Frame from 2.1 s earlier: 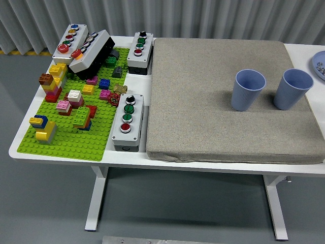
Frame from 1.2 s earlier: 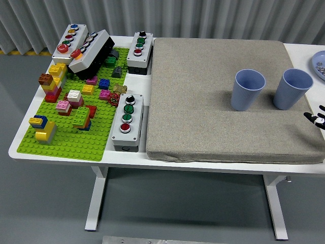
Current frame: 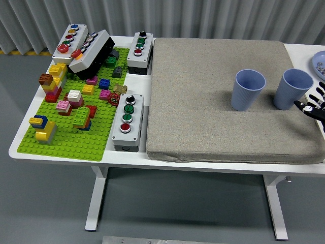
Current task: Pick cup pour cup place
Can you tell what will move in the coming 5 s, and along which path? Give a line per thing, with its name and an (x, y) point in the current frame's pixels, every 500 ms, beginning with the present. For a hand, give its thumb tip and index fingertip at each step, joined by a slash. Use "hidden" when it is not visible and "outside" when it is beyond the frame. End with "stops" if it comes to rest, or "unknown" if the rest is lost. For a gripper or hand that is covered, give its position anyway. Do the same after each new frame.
blue plastic cup: (292, 89) (292, 89) (292, 89) (292, 89) (292, 89) (292, 89) (293, 89) (295, 86) (298, 71) (290, 61) (283, 57)
five-fingered robot hand: (295, 102)/(320, 83) (286, 101)/(309, 82) (285, 99)/(307, 81) (283, 98)/(305, 81) (282, 96)/(303, 80) (281, 95)/(301, 79) (282, 93)/(302, 78) (284, 91)/(303, 75) (285, 79)/(303, 61) (278, 74)/(294, 51) (272, 72)/(287, 45)

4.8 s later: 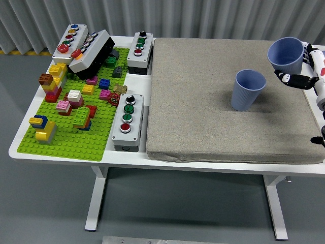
blue plastic cup: (286, 57) (278, 57) (279, 58) (279, 60) (279, 63) (277, 63) (274, 63) (272, 63) (271, 63) (272, 64) (272, 65)
five-fingered robot hand: (275, 72)/(290, 46) (268, 73)/(282, 44) (270, 74)/(282, 43) (271, 77)/(281, 44) (272, 80)/(280, 47) (271, 80)/(277, 46) (269, 80)/(273, 46) (267, 79)/(270, 45) (267, 80)/(269, 45) (268, 81)/(269, 47) (270, 82)/(269, 48)

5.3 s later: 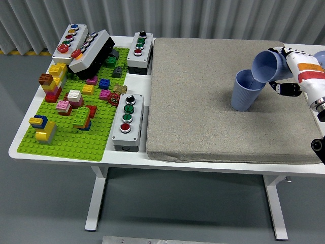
blue plastic cup: (272, 66) (272, 66) (272, 64) (273, 63) (272, 63) (271, 63) (271, 62) (272, 62) (276, 58) (294, 54) (308, 61)
five-fingered robot hand: (270, 82)/(269, 49) (270, 82)/(268, 49) (271, 80)/(268, 47) (272, 78)/(268, 46) (273, 78)/(268, 46) (271, 79)/(266, 47) (272, 77)/(266, 45) (273, 76)/(267, 44) (276, 74)/(273, 40) (287, 69)/(294, 39) (296, 71)/(312, 49)

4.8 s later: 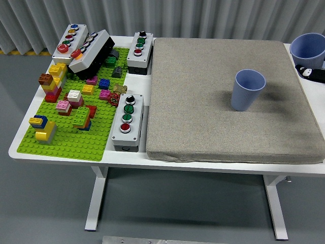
blue plastic cup: (308, 53) (308, 74) (302, 87) (299, 89) (296, 90) stops
five-fingered robot hand: (297, 67)/(311, 41) (296, 79)/(315, 62) (288, 91)/(308, 76) (286, 93)/(306, 76) (284, 94)/(304, 77) (282, 94)/(304, 76) (283, 91)/(307, 72) (283, 90)/(307, 72) (286, 92)/(309, 73) (288, 96)/(312, 77) (289, 98)/(313, 78)

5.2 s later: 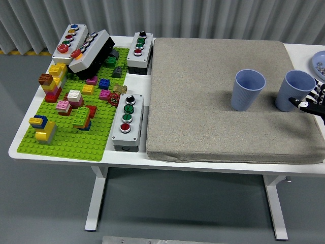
five-fingered robot hand: (289, 99)/(313, 78) (301, 91)/(320, 71) (312, 68)/(324, 50) outside outside outside outside outside outside outside outside

